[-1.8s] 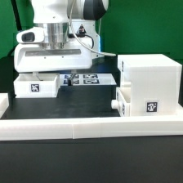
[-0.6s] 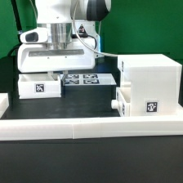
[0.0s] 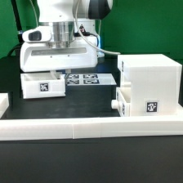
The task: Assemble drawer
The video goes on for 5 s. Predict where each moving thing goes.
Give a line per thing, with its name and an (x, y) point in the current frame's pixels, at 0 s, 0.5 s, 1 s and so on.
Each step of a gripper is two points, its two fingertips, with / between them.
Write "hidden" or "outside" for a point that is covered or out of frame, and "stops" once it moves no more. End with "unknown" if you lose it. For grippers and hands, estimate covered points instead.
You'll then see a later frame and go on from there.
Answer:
white drawer with knob: (43, 85) (49, 81) (55, 81) (61, 81) (69, 82) (76, 83) (82, 85) (88, 88) (95, 87) (101, 87) (102, 87)
gripper: (60, 85)/(61, 85) (65, 80)/(67, 80) (64, 80)/(66, 79) (64, 77)/(65, 77) (63, 78)/(63, 77) (63, 79)/(63, 78) (76, 82)/(76, 82) (79, 85)/(79, 84) (86, 83)/(86, 82) (90, 83)/(90, 82) (91, 83)/(91, 82)

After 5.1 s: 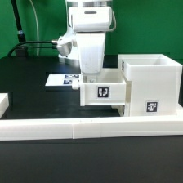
white drawer with knob: (102, 87) (106, 86) (107, 87) (109, 87) (113, 87) (113, 87) (113, 87) (113, 87) (113, 87) (118, 86) (128, 86)
gripper: (91, 83)/(91, 82) (95, 83)/(95, 82) (95, 83)/(95, 83) (94, 85)/(94, 84) (98, 85)/(98, 84) (104, 84)/(101, 80) (101, 76)/(96, 68) (85, 73)/(80, 66) (67, 85)/(62, 75) (80, 87)/(76, 76) (95, 88)/(92, 76)

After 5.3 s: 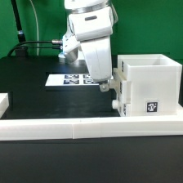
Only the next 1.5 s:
gripper: (104, 88)/(102, 76) (106, 88)/(104, 76) (96, 84)/(95, 73) (95, 85)/(95, 74)

